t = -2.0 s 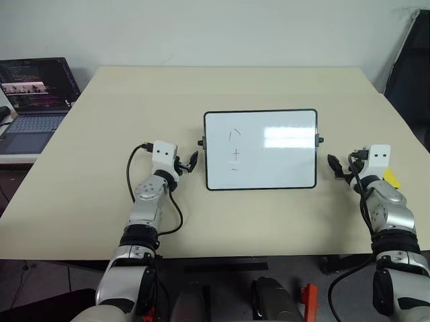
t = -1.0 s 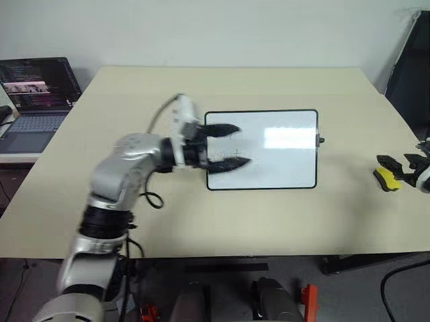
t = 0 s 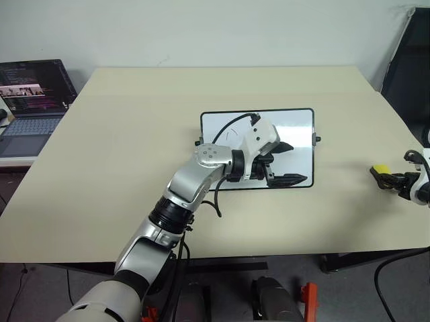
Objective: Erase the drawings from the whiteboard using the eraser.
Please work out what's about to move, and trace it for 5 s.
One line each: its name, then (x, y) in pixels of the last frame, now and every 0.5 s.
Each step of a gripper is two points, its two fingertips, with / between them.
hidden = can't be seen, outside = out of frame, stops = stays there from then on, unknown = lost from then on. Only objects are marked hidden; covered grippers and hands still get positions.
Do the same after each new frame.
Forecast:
yellow and black eraser: (383, 176) (380, 163) (275, 93) (237, 121) (239, 124) (247, 114) (255, 119) (307, 141) (312, 136) (268, 141) (240, 142)
left gripper: (294, 148)/(308, 178) (283, 142)/(297, 171) (197, 135)/(212, 160) (180, 137)/(197, 163) (180, 139)/(197, 163) (180, 138)/(198, 163) (182, 134)/(200, 161) (176, 136)/(192, 163) (175, 140)/(189, 167) (174, 142)/(189, 169) (173, 145)/(189, 171)
right gripper: (370, 169)/(388, 174) (368, 156)/(386, 161) (270, 104)/(282, 88) (233, 128)/(239, 114) (237, 131)/(240, 118) (245, 121)/(249, 108) (249, 125)/(256, 111) (299, 149)/(309, 134) (304, 144)/(314, 130) (261, 148)/(268, 135) (235, 149)/(240, 135)

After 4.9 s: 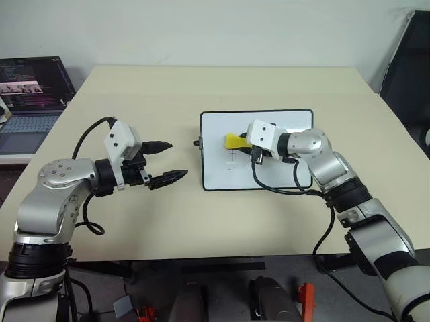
yellow and black eraser: (239, 142) (242, 141) (244, 144) (295, 150) (310, 147) (296, 142) (259, 151) (237, 167) (237, 162) (309, 95) (366, 141)
left gripper: (173, 145)/(188, 171) (174, 145)/(190, 172) (177, 143)/(192, 169) (175, 140)/(189, 167) (173, 138)/(188, 165) (173, 138)/(188, 165) (171, 146)/(186, 171) (170, 159)/(183, 184) (171, 160)/(185, 184) (220, 145)/(232, 174) (258, 150)/(268, 182)
right gripper: (234, 149)/(239, 135) (239, 147)/(243, 134) (242, 150)/(246, 138) (289, 157)/(297, 143) (303, 154)/(311, 139) (288, 150)/(298, 135) (252, 158)/(259, 144) (235, 173)/(238, 160) (237, 168)/(239, 155) (302, 102)/(318, 89) (354, 137)/(373, 138)

